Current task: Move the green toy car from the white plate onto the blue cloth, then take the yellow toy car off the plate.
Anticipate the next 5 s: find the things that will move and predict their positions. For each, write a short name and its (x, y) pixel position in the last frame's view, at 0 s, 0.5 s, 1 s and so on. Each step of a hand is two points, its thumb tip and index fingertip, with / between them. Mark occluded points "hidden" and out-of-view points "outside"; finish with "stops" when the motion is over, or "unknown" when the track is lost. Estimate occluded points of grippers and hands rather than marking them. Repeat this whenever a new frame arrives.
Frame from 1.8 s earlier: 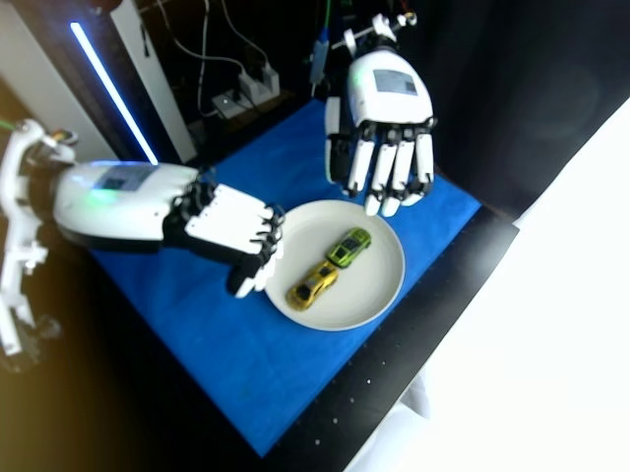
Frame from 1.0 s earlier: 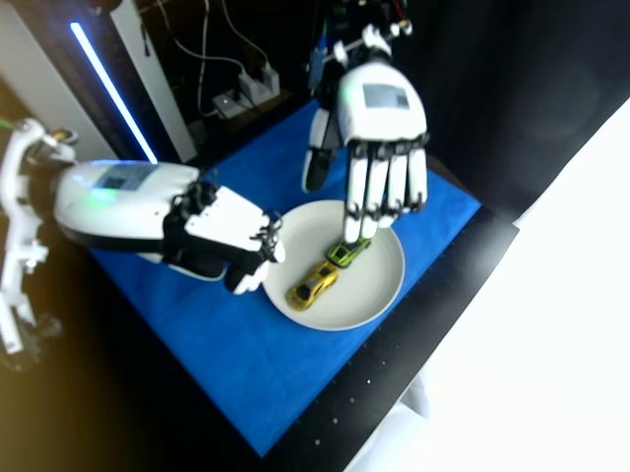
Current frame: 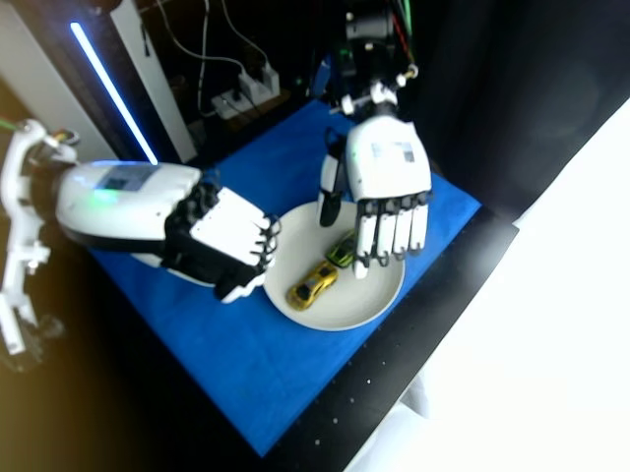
green toy car: (348, 247) (348, 247) (348, 247) (350, 248) (349, 251) (344, 235) (334, 201) (313, 172) (297, 150) (295, 170) (293, 181)
right robot hand: (326, 224)/(360, 276) (329, 230)/(362, 278) (331, 233)/(359, 277) (339, 236)/(357, 275) (341, 237)/(358, 265) (337, 224)/(353, 246) (325, 197)/(341, 207) (306, 163)/(314, 175) (290, 139)/(294, 152) (276, 135)/(298, 165) (279, 123)/(319, 159)

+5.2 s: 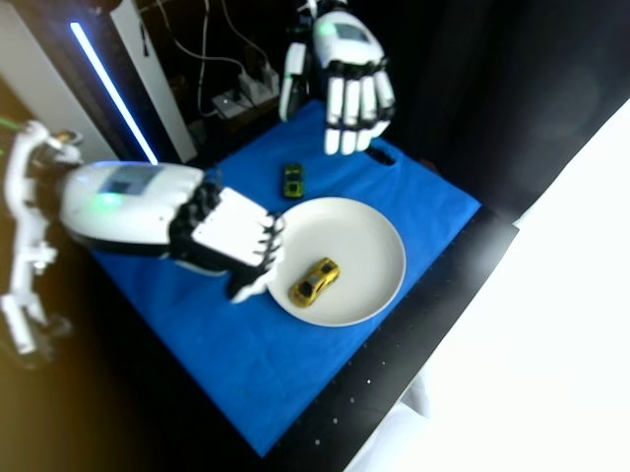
yellow toy car: (314, 282) (315, 282) (316, 282) (316, 282) hidden (316, 282) (316, 282) (316, 283) (316, 284) (316, 284) (305, 292)
left robot hand: (222, 270)/(234, 300) (242, 293)/(261, 306) (261, 317)/(288, 313) (277, 325)/(306, 314) (290, 312)/(310, 309) (306, 300)/(320, 311) (315, 298)/(328, 317) (317, 302)/(327, 321) (317, 306)/(324, 324) (317, 311)/(322, 327) (303, 315)/(307, 324)
right robot hand: (285, 119)/(331, 152) (290, 121)/(331, 151) (295, 124)/(332, 149) (297, 125)/(331, 147) (297, 125)/(330, 147) (296, 125)/(332, 147) (296, 125)/(332, 147) (296, 125)/(330, 146) (296, 124)/(329, 145) (303, 125)/(324, 143) (311, 125)/(321, 126)

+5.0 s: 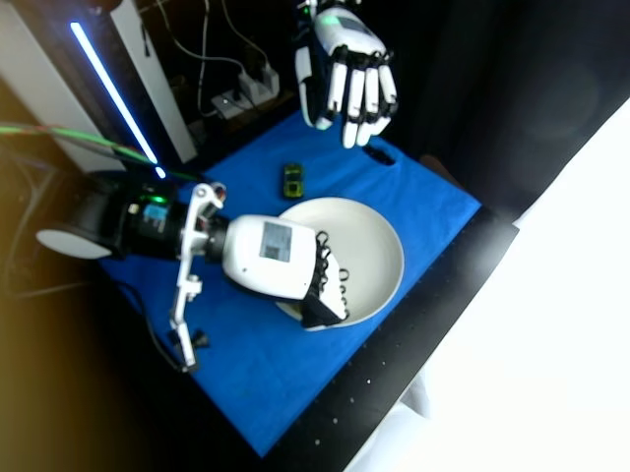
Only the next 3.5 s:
yellow toy car: (305, 292) hidden hidden (250, 214) (212, 210) (198, 222) hidden hidden
left robot hand: (303, 315)/(307, 324) (294, 300)/(297, 305) (264, 281)/(271, 274) (222, 231)/(235, 228) (188, 225)/(197, 223) (189, 246)/(200, 243) (185, 245)/(194, 259) (162, 239)/(168, 261)
right robot hand: (311, 125)/(321, 126) (311, 125)/(324, 131) (305, 124)/(330, 137) (315, 124)/(325, 125) (317, 123)/(327, 124) stops

